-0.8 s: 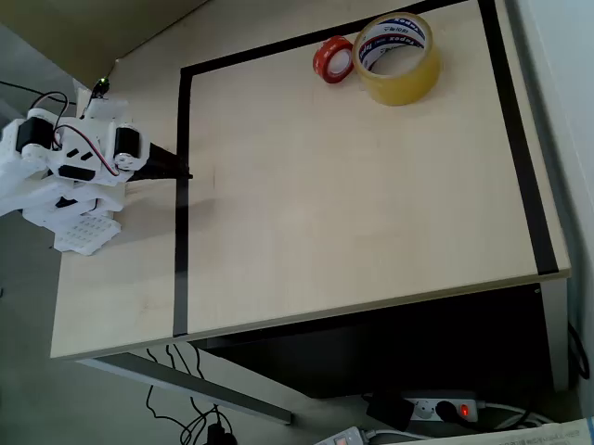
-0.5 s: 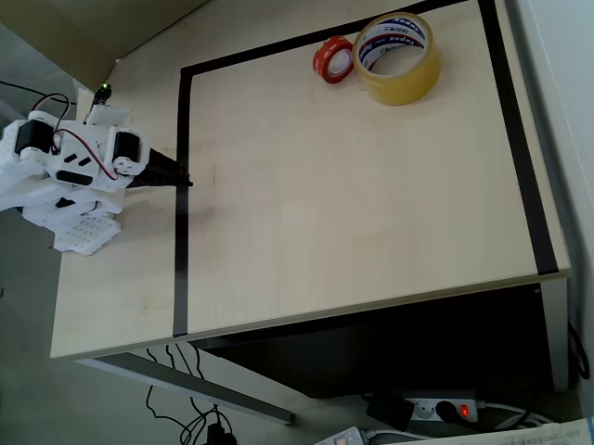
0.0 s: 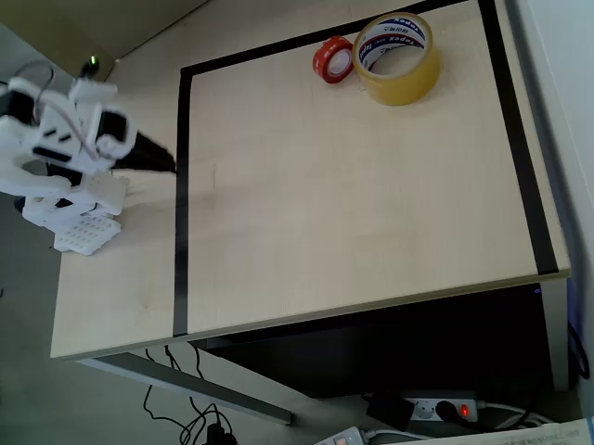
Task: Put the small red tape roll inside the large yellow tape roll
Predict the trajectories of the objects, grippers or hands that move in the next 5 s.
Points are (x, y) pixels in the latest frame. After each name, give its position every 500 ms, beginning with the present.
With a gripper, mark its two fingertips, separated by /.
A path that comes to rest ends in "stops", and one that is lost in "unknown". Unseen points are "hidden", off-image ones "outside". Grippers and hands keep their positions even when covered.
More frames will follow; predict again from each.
small red tape roll: (333, 59) (333, 59) (333, 59) (333, 59) (334, 62) (334, 66) (333, 67) (333, 67) (323, 73) (310, 86) (305, 94)
gripper: (176, 171)/(176, 171) (224, 91)/(224, 91) (288, 66)/(288, 66) (316, 21)/(316, 21) (327, 52)/(327, 52) (320, 76)/(320, 76) (308, 28)/(308, 28) (338, 39)/(338, 39) (344, 55)/(344, 55) (301, 80)/(301, 80) (274, 80)/(275, 79)

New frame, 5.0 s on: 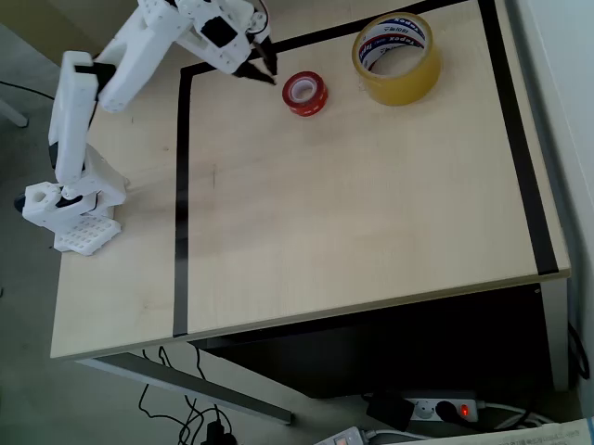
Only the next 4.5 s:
small red tape roll: (305, 94) (305, 94) (305, 94) (305, 94) (313, 68) (353, 16) (373, 44) (394, 72) stops
gripper: (274, 80)/(275, 79) (263, 96)/(285, 70) (282, 119)/(305, 96) (284, 124)/(302, 106) (307, 87)/(312, 80) (358, 39)/(360, 30) (374, 65)/(378, 54) (316, 91)/(326, 76) (214, 110)/(214, 110) (220, 174)/(220, 174)

